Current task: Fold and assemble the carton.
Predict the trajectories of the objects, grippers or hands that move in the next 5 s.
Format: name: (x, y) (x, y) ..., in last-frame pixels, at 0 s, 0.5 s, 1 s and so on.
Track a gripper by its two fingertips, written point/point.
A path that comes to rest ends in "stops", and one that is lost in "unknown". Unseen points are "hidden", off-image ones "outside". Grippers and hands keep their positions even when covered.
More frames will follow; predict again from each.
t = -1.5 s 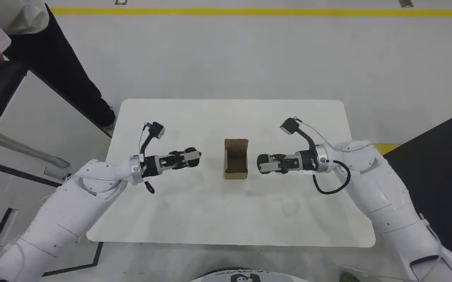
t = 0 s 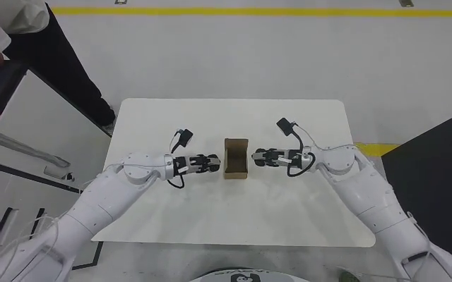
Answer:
robot's left gripper: (221, 162)/(221, 162) (224, 161)/(224, 161) (229, 161)/(229, 161) (231, 163)/(232, 163) (231, 163)/(232, 163) stops
robot's right gripper: (253, 158)/(253, 158) (248, 158)/(248, 158) (242, 157)/(242, 157) stops

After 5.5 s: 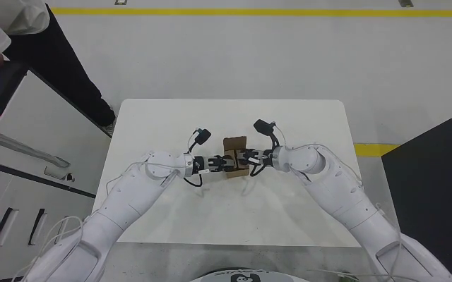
robot's left gripper: (235, 163)/(235, 163) (235, 159)/(236, 159) (236, 160)/(236, 160) (236, 160)/(237, 160) (236, 157)/(236, 157) (228, 157)/(237, 155) (225, 164)/(236, 164) (230, 179)/(241, 177) (226, 170)/(236, 167) (225, 163)/(234, 161) (221, 161)/(230, 159)
robot's right gripper: (239, 157)/(239, 157) (239, 155)/(240, 155) (240, 156)/(241, 156) (239, 156)/(240, 156) (240, 154)/(241, 154) (242, 143)/(253, 153) (259, 127)/(265, 145) (250, 119)/(257, 136) (243, 119)/(245, 139) (246, 125)/(247, 147) (252, 124)/(251, 146)

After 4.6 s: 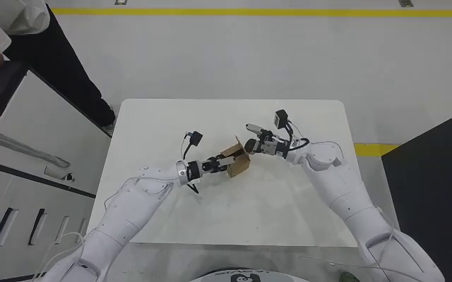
robot's left gripper: (226, 162)/(234, 159) (220, 161)/(229, 159) (224, 163)/(229, 161) (224, 164)/(224, 164) (227, 160)/(227, 160) stops
robot's right gripper: (246, 126)/(247, 148) (252, 123)/(252, 145) (257, 123)/(257, 144) (257, 123)/(257, 144) (257, 123)/(257, 144) (247, 127)/(260, 138) (245, 132)/(270, 134) (260, 135)/(281, 139) (250, 143)/(260, 141) (247, 146)/(253, 144) (247, 148)/(250, 146)

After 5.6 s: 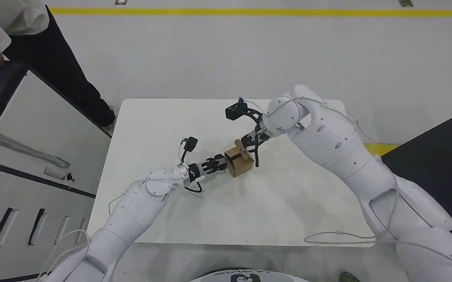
brown cardboard carton: (239, 160) (241, 158) (242, 157) (243, 157) (244, 157) (244, 157) stops
robot's right gripper: (244, 148)/(247, 147) (241, 149)/(245, 145) (238, 152)/(245, 145) (241, 152)/(244, 149) (240, 154)/(244, 149) (241, 155)/(246, 148) (243, 153)/(244, 152) (242, 156)/(243, 154) (241, 159)/(244, 155) (241, 156)/(243, 154) (242, 159)/(242, 158)

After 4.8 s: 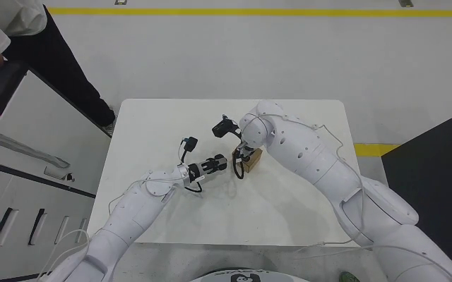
robot's right gripper: (242, 158)/(242, 158) (235, 161)/(246, 153) (241, 149)/(241, 149) (243, 147)/(244, 147) (243, 149)/(243, 149) (243, 151)/(243, 151) (243, 151)/(243, 151) (243, 151)/(243, 151) (243, 150)/(243, 150) (239, 139)/(254, 136) (255, 114)/(275, 125)

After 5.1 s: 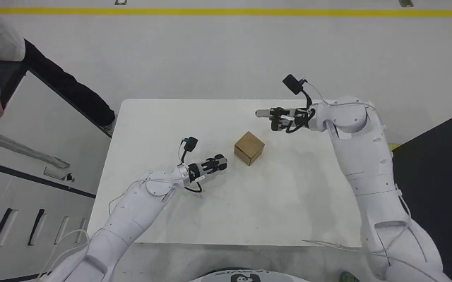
brown cardboard carton: (249, 149) (249, 149) (249, 149) (249, 149) (249, 148) (248, 149) (243, 153) (242, 153) (242, 150) (244, 144) (239, 142)
robot's left gripper: (227, 160)/(227, 160) (225, 157)/(238, 159) (222, 151)/(242, 166) (224, 147)/(246, 171) (227, 144)/(250, 171) (225, 142)/(249, 168) (227, 144)/(250, 170) (227, 144)/(249, 169) (232, 147)/(246, 162) (236, 137)/(249, 155) (227, 136)/(240, 155)
robot's right gripper: (255, 114)/(275, 125) (266, 109)/(280, 128) (267, 109)/(279, 131) (265, 110)/(277, 134) (254, 112)/(268, 134) (245, 116)/(259, 138) (241, 120)/(254, 142) (240, 120)/(254, 142) (244, 116)/(258, 139) (244, 116)/(258, 139) (257, 109)/(262, 133)

